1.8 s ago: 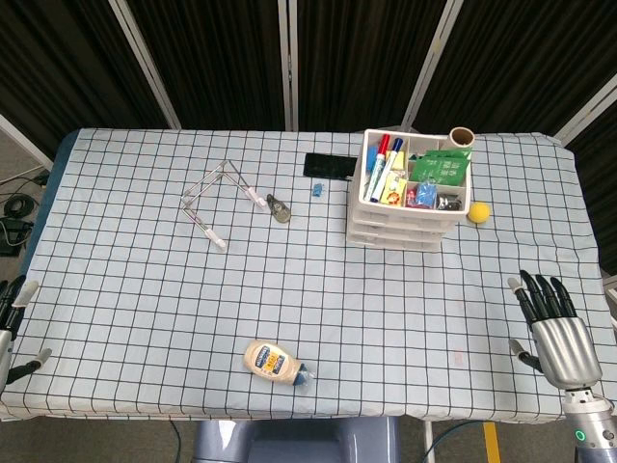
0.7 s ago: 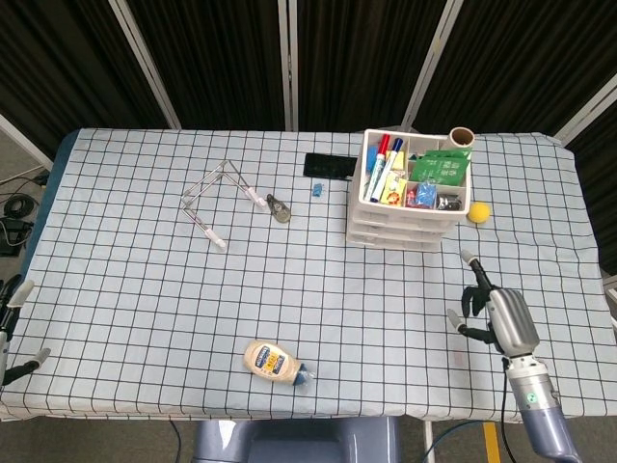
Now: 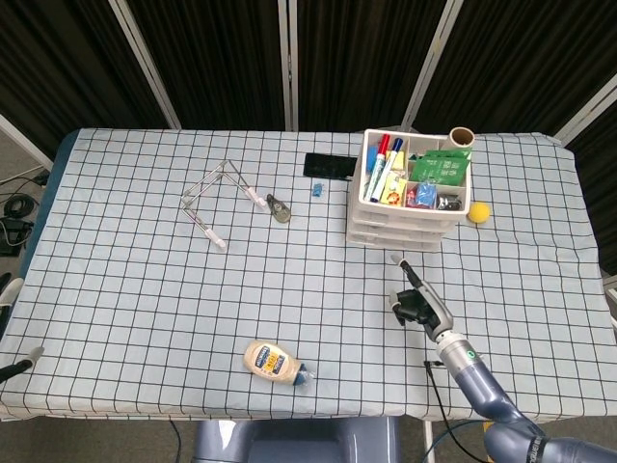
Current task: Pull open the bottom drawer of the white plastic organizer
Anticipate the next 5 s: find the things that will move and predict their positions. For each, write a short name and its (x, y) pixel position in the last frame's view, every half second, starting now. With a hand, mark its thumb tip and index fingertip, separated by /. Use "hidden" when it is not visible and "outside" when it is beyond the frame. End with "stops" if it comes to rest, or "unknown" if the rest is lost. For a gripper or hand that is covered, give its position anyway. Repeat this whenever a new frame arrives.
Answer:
white plastic drawer organizer: (408, 189) (408, 189) (408, 189) (407, 188) (406, 188) (404, 188) (399, 192) (396, 197) stops
clear plastic drawer: (396, 225) (396, 225) (396, 225) (396, 224) (395, 223) (392, 222) (385, 226) (381, 234) stops
left robot hand: (41, 348)/(20, 280) (42, 349)/(22, 281) (44, 348)/(25, 280) (47, 349)/(30, 280) stops
right robot hand: (392, 294)/(393, 257) (387, 285)/(398, 244) (384, 272)/(392, 236) (383, 265)/(391, 234) (377, 261)/(385, 233) (372, 261)/(378, 233) (366, 271)/(368, 240) (362, 281)/(355, 251) (362, 289)/(356, 253) (363, 285)/(364, 250) (369, 278)/(377, 245)

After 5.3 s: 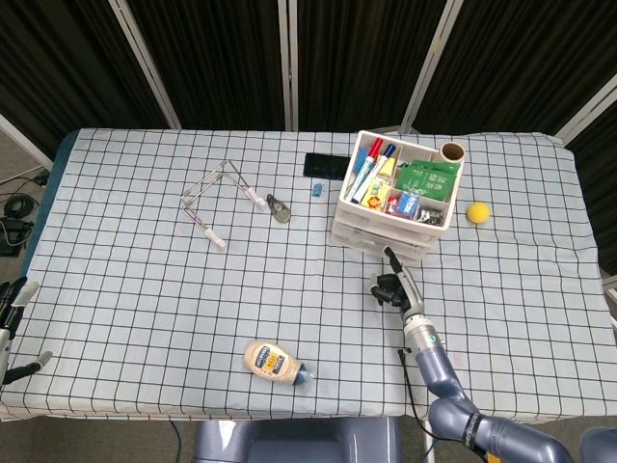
clear plastic drawer: (381, 234) (382, 232) (379, 231) (375, 235) (370, 243) (368, 248) (368, 248) (368, 248) (368, 248) (367, 250) (363, 257)
small brown item in clear wrapper: hidden hidden hidden (366, 238) (363, 244) (362, 248) (362, 249) (362, 249) (361, 249) (359, 252) (354, 260)
right robot hand: (374, 276)/(384, 245) (366, 275)/(373, 241) (358, 273)/(362, 239) (353, 273)/(356, 243) (349, 284)/(349, 253) (348, 297)/(344, 265) (354, 311)/(347, 271) (376, 315)/(372, 263) (390, 310)/(385, 261) (393, 306)/(382, 269) (388, 309)/(377, 280)

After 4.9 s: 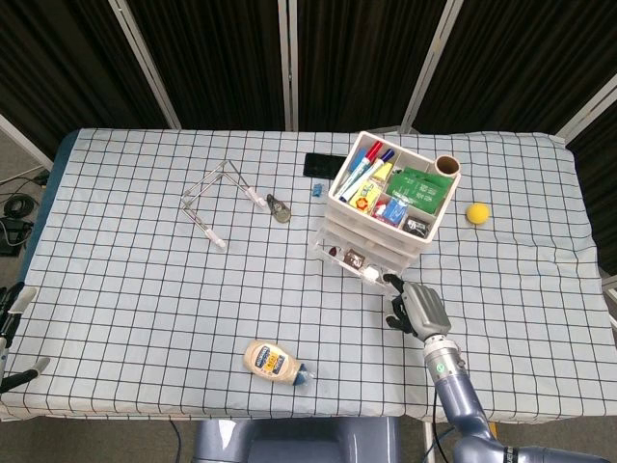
clear plastic drawer: (363, 257) (362, 260) (357, 269) stops
small brown item in clear wrapper: (354, 258) (353, 264) (347, 275) (345, 274) stops
left robot hand: (48, 359)/(34, 288) (48, 359)/(35, 288) (48, 359)/(34, 288) (48, 359)/(34, 288) (45, 358)/(28, 287) (43, 357)/(25, 287) (42, 357)/(23, 287) (37, 354)/(16, 284) (31, 348)/(7, 279) (25, 344)/(2, 278) (21, 341)/(0, 277)
right robot hand: (388, 310)/(377, 279) (389, 309)/(379, 287) (386, 324)/(375, 298) (383, 319)/(370, 297) (378, 322)/(369, 287) (373, 324)/(364, 285) (371, 331)/(363, 289) (369, 331)/(356, 280) (365, 312)/(346, 261) (356, 291)/(336, 261) (350, 283)/(330, 262)

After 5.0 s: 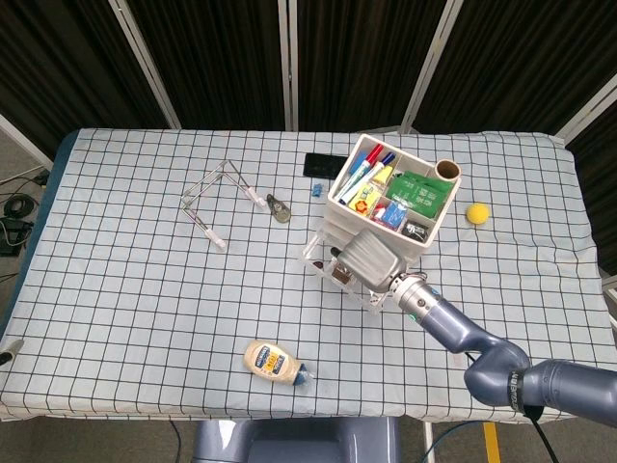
right robot hand: (350, 283)/(330, 262) (343, 281)/(325, 268) (341, 279)/(325, 269) (341, 279)/(326, 268) (343, 279)/(327, 267) (347, 280)/(332, 268) (351, 280)/(337, 270) (354, 281)/(342, 271) (353, 280)/(343, 270) stops

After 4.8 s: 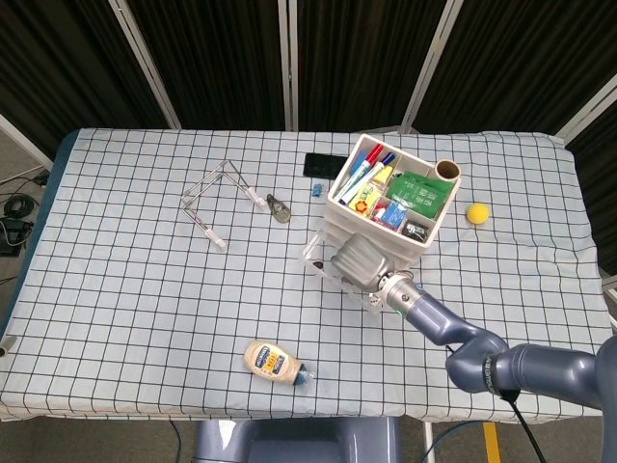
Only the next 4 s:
small brown item in clear wrapper: (349, 275) hidden hidden (479, 261) (510, 274) (535, 283) (521, 295) (514, 298) (513, 298)
left robot hand: (14, 337)/(0, 273) (14, 341)/(0, 277) (20, 348)/(0, 281) (27, 354)/(0, 285) (31, 357)/(5, 288) (39, 359)/(18, 289) (40, 360)/(21, 290) (43, 358)/(24, 288) (44, 356)/(26, 287)
right robot hand: (354, 280)/(344, 269) (357, 276)/(347, 263) (423, 273)/(412, 255) (488, 273)/(478, 250) (517, 287)/(510, 263) (538, 295)/(536, 273) (537, 302)/(539, 273) (529, 303)/(534, 259) (524, 302)/(530, 249)

